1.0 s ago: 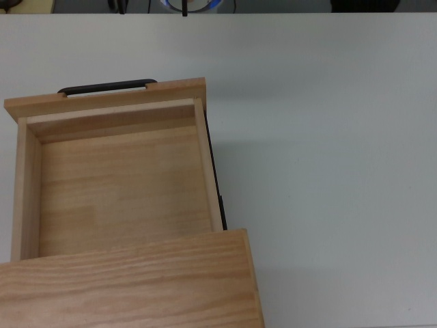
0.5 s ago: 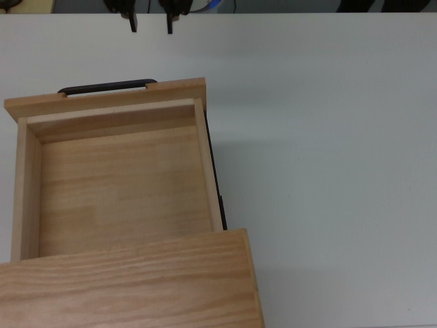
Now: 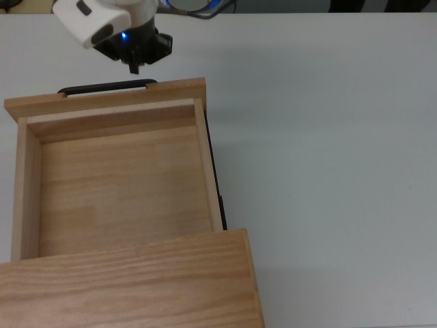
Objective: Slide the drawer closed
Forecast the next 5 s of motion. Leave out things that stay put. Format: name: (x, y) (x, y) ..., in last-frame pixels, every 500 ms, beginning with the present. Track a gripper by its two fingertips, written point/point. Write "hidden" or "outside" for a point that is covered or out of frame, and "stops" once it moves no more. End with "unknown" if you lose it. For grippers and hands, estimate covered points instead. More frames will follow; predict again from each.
wooden drawer with black handle: (115, 174) (116, 190) (120, 245) (124, 302) (126, 325) stops
gripper: (134, 70)/(137, 70) (137, 93)/(137, 93) (145, 151)/(145, 151) (155, 226)/(156, 226) (153, 252)/(153, 252) (144, 171)/(145, 171) (154, 89)/(156, 90) (142, 74)/(167, 76) (126, 57)/(180, 63) (124, 51)/(181, 57) (124, 48)/(181, 54)

